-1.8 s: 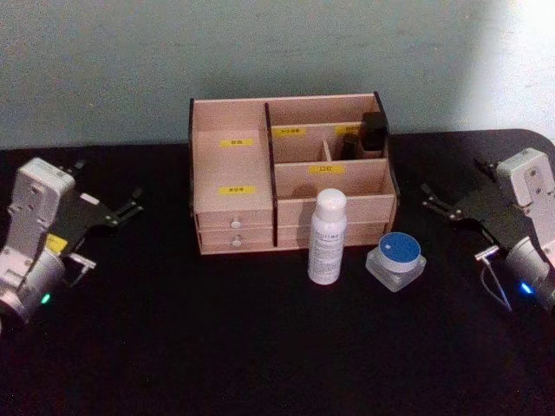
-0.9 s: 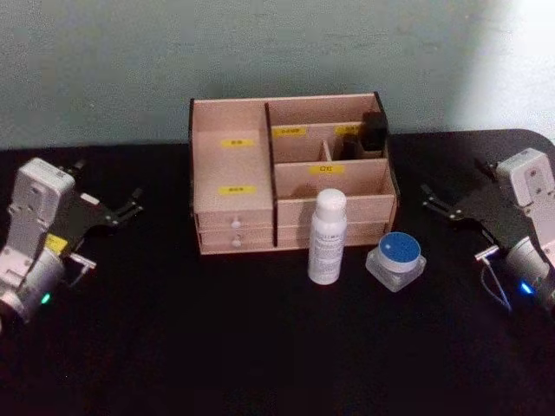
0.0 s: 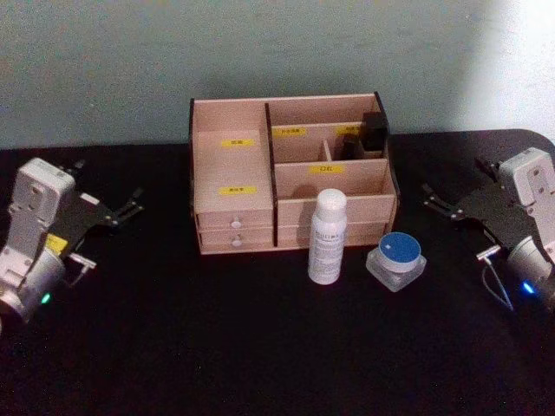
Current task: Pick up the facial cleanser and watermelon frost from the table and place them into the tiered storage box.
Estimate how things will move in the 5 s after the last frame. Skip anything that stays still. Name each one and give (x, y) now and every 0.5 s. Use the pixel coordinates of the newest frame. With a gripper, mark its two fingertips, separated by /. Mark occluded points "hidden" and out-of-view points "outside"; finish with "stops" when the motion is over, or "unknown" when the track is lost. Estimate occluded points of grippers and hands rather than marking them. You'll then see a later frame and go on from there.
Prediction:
robot's right gripper: (428, 186)/(478, 158) (420, 206)/(468, 174) (378, 235)/(420, 194) (344, 249)/(382, 207) (328, 249)/(364, 211) (321, 246)/(357, 209) (312, 243)/(348, 207) (308, 240)/(343, 206) stops

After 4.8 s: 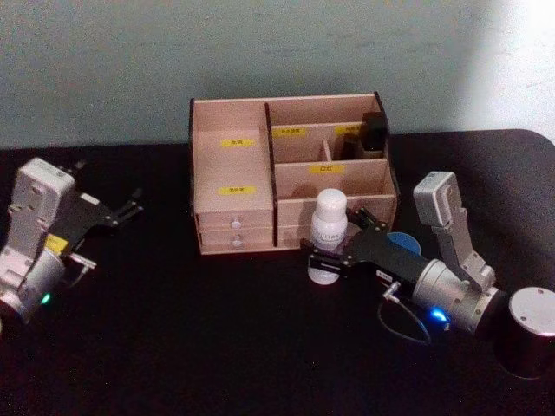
white cleanser bottle: (327, 237) (327, 237) (327, 237) (327, 237) (327, 237) (333, 226) (350, 173) (355, 121) (344, 102) (330, 97) (318, 97)
robot's right gripper: (304, 241)/(340, 209) (304, 242)/(340, 209) (304, 241)/(339, 209) (310, 234)/(332, 214) (311, 234)/(332, 215) (315, 227)/(337, 207) (335, 167)/(359, 149) (339, 108)/(366, 92) (325, 95)/(351, 79) (312, 93)/(337, 76) (301, 94)/(326, 77)

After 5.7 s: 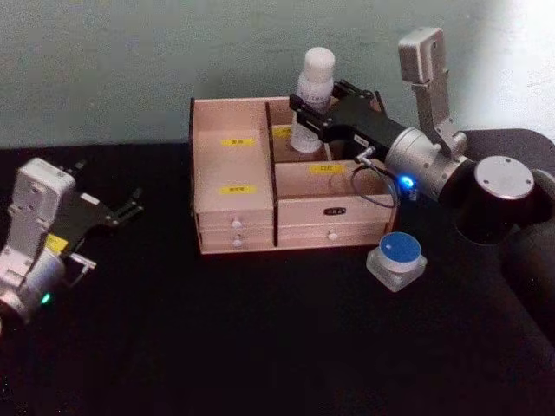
white cleanser bottle: (312, 101) (310, 105) (307, 113) (306, 120) (305, 126) (305, 129) (306, 132) stops
robot's right gripper: (295, 96)/(319, 80) (293, 101)/(317, 86) (291, 109)/(314, 93) (288, 118)/(311, 103) (289, 122)/(312, 108) (290, 126)/(313, 111) (290, 126)/(313, 111) (286, 128)/(318, 108) (283, 131)/(321, 107) (292, 120)/(332, 95) (331, 143)/(371, 113)

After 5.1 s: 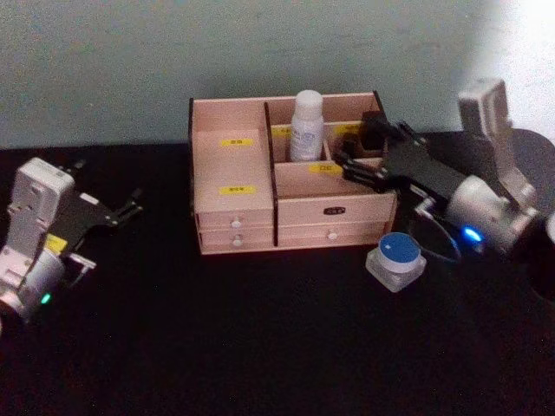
robot's right gripper: (340, 152)/(380, 122) (377, 201)/(416, 169) (390, 237)/(428, 206) (388, 250)/(425, 221) (387, 256)/(424, 227) (385, 254)/(422, 226) (386, 259)/(422, 232) (386, 262)/(423, 235) stops

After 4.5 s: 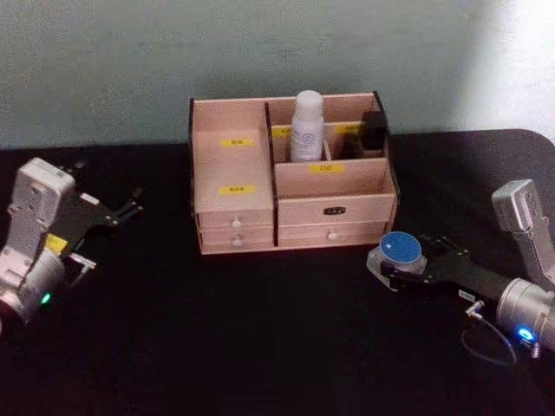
clear jar with blue lid: (396, 261) (396, 261) (396, 261) (396, 261) (392, 258) (381, 245) (357, 224) (327, 201) (297, 179) (271, 172) (255, 168)
robot's right gripper: (385, 264)/(422, 238) (386, 264)/(421, 238) (390, 260)/(416, 241) (390, 260)/(416, 241) (386, 260)/(412, 239) (377, 248)/(401, 225) (353, 225)/(377, 200) (322, 204)/(345, 178) (290, 179)/(313, 153) (264, 173)/(286, 146) (248, 171)/(269, 144)

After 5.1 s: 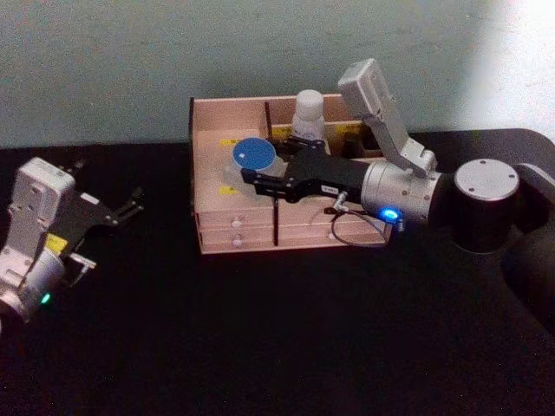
clear jar with blue lid: (252, 167) (246, 163) (241, 163) (239, 164) (238, 165) stops
robot's right gripper: (246, 170)/(268, 143) (239, 165)/(261, 139) (234, 165)/(255, 140) (227, 167)/(248, 142) (227, 168)/(249, 144) (228, 167)/(250, 144) (229, 166)/(250, 144) (229, 167)/(250, 144) (225, 172)/(255, 140) (225, 166)/(255, 132) (242, 169)/(269, 127)

